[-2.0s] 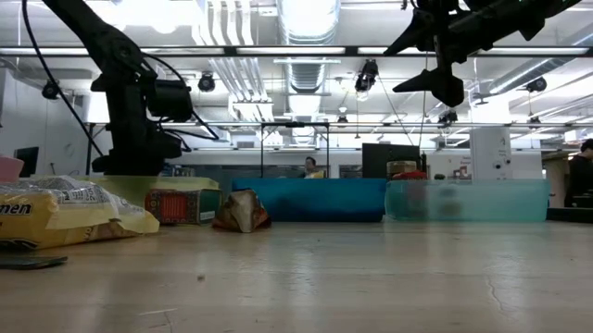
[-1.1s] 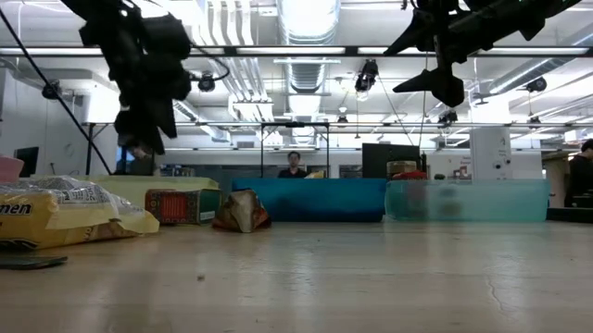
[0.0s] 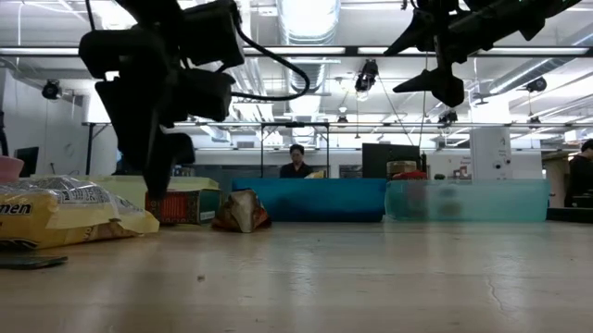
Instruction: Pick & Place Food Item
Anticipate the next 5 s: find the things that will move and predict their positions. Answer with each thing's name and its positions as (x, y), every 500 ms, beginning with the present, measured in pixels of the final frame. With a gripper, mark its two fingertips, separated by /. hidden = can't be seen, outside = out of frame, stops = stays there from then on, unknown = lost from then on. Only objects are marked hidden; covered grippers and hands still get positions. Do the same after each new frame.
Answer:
yellow ramen packet: (63, 213) (63, 213) (65, 213) (73, 201) (93, 183) (167, 105) (258, 67) (269, 112) (280, 158) (279, 167) (279, 177)
robot's left gripper: (156, 197)/(138, 169) (154, 208)/(132, 187) (134, 237)/(112, 231) (120, 227)/(118, 226) (175, 154)/(174, 153) (207, 52)/(205, 49) (265, 31)/(266, 30) (287, 87)/(287, 86) (293, 129)/(293, 129) (289, 149)/(290, 148) (296, 158)/(297, 157)

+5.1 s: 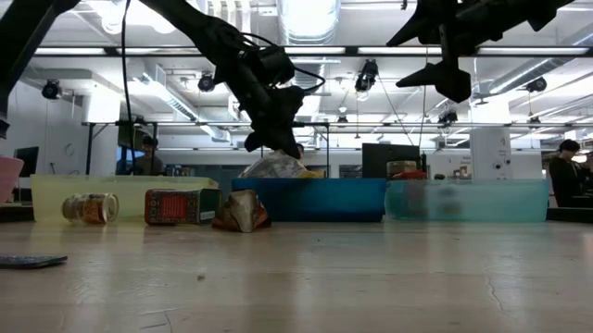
dark green utensil: (24, 263) (24, 263) (24, 263) (24, 263) (24, 263) (24, 263) (24, 263) (28, 258) (37, 247) (46, 236) (119, 150)
robot's left gripper: (296, 158)/(297, 157) (290, 156)/(303, 142) (267, 125)/(271, 109) (214, 153)/(199, 142) (111, 147)/(75, 135) outside outside outside outside outside (114, 154)/(113, 153)
robot's right gripper: (388, 48)/(397, 84) (387, 50)/(396, 86) (387, 52)/(396, 87) (388, 49)/(397, 85) (386, 53)/(396, 88) (362, 48)/(370, 87) (381, 35)/(390, 67) outside/(397, 19) outside/(402, 17) stops

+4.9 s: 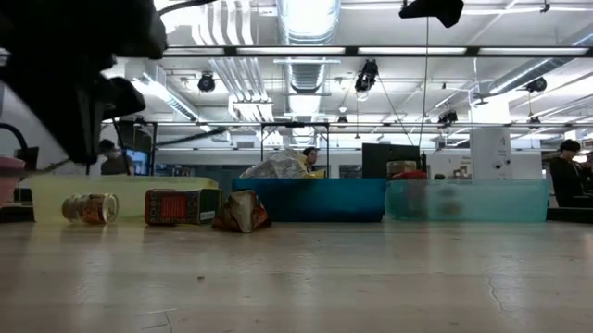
dark green utensil: (113, 154) (155, 123) (150, 96) (128, 143) (131, 175) (122, 193) (118, 199) (117, 202) stops
robot's left gripper: (97, 163)/(96, 162) (173, 126)/(174, 125) (157, 102)/(158, 102) (141, 145)/(141, 145) (151, 176)/(151, 176) (134, 199)/(135, 199) (135, 199)/(135, 199) (135, 199)/(136, 198) (135, 199)/(138, 198) (134, 191)/(144, 186) (139, 146)/(139, 145)
robot's right gripper: outside/(400, 15) outside/(395, 8) stops

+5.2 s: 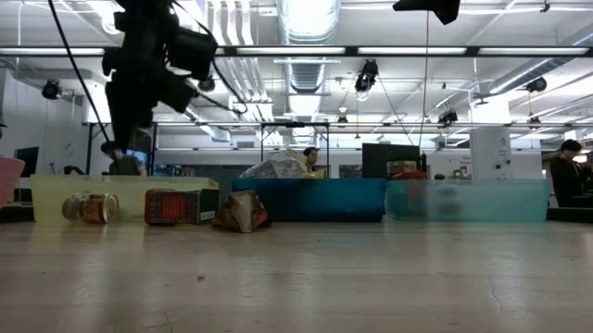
dark green utensil: (117, 203) (117, 203) (117, 203) (127, 204) (134, 204) stops
yellow plastic bin: (125, 199) (125, 199) (125, 199) (140, 199) (150, 199) stops
robot's left gripper: (119, 149)/(119, 149) (73, 161)/(73, 161) (69, 186)/(69, 186) (95, 191)/(95, 191) (120, 178)/(122, 178) (104, 176)/(98, 169) (115, 179)/(106, 175) (101, 187)/(92, 185) (108, 170)/(103, 169) (66, 182)/(72, 185) (83, 188)/(90, 188)

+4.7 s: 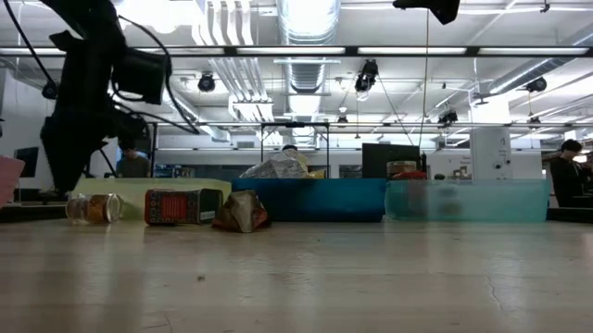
glass spice jar: (95, 208) (95, 208) (100, 208) (116, 208) (130, 208) (133, 207) (136, 208) (165, 141) (194, 73) (231, 22) hidden
robot's left gripper: (58, 188)/(66, 190) (84, 190)/(92, 190) (78, 210)/(79, 213) (82, 212)/(96, 212) (108, 197)/(137, 195) (122, 209)/(154, 210) (130, 222)/(145, 224) (111, 196)/(119, 196) (187, 95)/(198, 69) (230, 39)/(235, 5) outside
robot's right gripper: outside/(393, 4) outside/(394, 1) outside outside outside outside outside outside outside outside outside

